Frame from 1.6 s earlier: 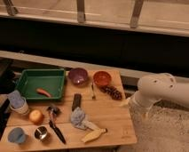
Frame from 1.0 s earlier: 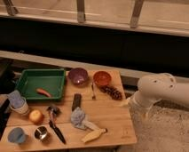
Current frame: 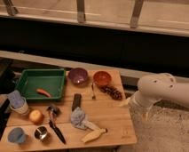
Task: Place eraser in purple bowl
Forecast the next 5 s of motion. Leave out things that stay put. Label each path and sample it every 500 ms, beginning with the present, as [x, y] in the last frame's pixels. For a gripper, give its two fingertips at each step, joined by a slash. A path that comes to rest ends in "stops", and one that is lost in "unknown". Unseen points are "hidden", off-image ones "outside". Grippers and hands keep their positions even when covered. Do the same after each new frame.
robot's right gripper: [123, 107]/[146, 119] [123, 107]/[146, 119] [115, 106]/[138, 114] [96, 104]/[118, 109] [96, 104]/[118, 109] [89, 95]/[110, 98] [80, 87]/[101, 90] [81, 87]/[101, 90] [73, 88]/[93, 90] [70, 88]/[88, 90] [67, 90]/[86, 92]

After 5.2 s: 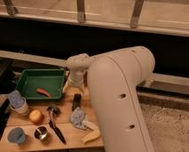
dark rectangular eraser: [77, 102] [77, 102] [77, 102] [77, 102] [77, 102] [77, 96] [78, 82] [79, 78] [81, 72] [80, 67] [77, 68]
robot's right gripper: [66, 91]/[85, 93] [68, 93]/[86, 95] [70, 94]/[88, 97] [74, 96]/[85, 98] [79, 96]/[80, 97] [80, 91]/[81, 91] [81, 73]/[83, 73] [82, 72]/[83, 72] [84, 65]/[85, 66] [85, 59]/[86, 59] [79, 63]/[83, 64]

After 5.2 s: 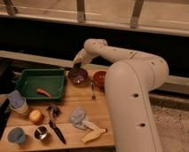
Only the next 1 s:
dark rectangular eraser: [76, 69] [75, 69] [78, 75]
robot's right gripper: [77, 62]/[84, 65] [74, 60]/[87, 66] [74, 60]/[87, 66]

